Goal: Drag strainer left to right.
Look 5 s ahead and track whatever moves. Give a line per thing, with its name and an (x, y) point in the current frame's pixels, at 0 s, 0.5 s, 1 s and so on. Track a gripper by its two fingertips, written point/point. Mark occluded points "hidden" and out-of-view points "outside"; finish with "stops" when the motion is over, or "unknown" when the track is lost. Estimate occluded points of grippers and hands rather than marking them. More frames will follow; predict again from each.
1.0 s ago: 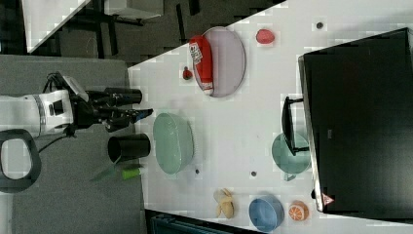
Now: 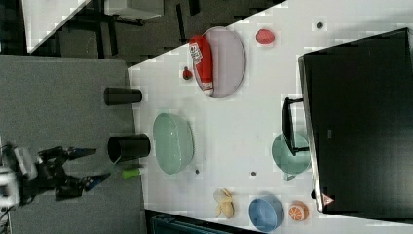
green oval strainer: (173, 143) (173, 143) (173, 143) (174, 143) (176, 144) (181, 144) (185, 144) (200, 141) (216, 138) (232, 135) (239, 136)
black robot gripper: (96, 151)/(110, 174) (120, 152)/(131, 174) (143, 152)/(151, 175) (165, 148)/(170, 169) (182, 140)/(185, 161) (187, 139)/(189, 160) (191, 139)/(194, 160) (208, 135)/(210, 158) (225, 133)/(228, 156) (243, 130)/(245, 154) (255, 126)/(257, 154)

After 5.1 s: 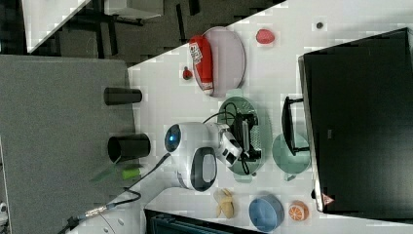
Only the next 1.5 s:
black robot gripper: (257, 125)/(260, 154) (218, 133)/(224, 163) (179, 140)/(187, 171) (139, 148)/(151, 179)

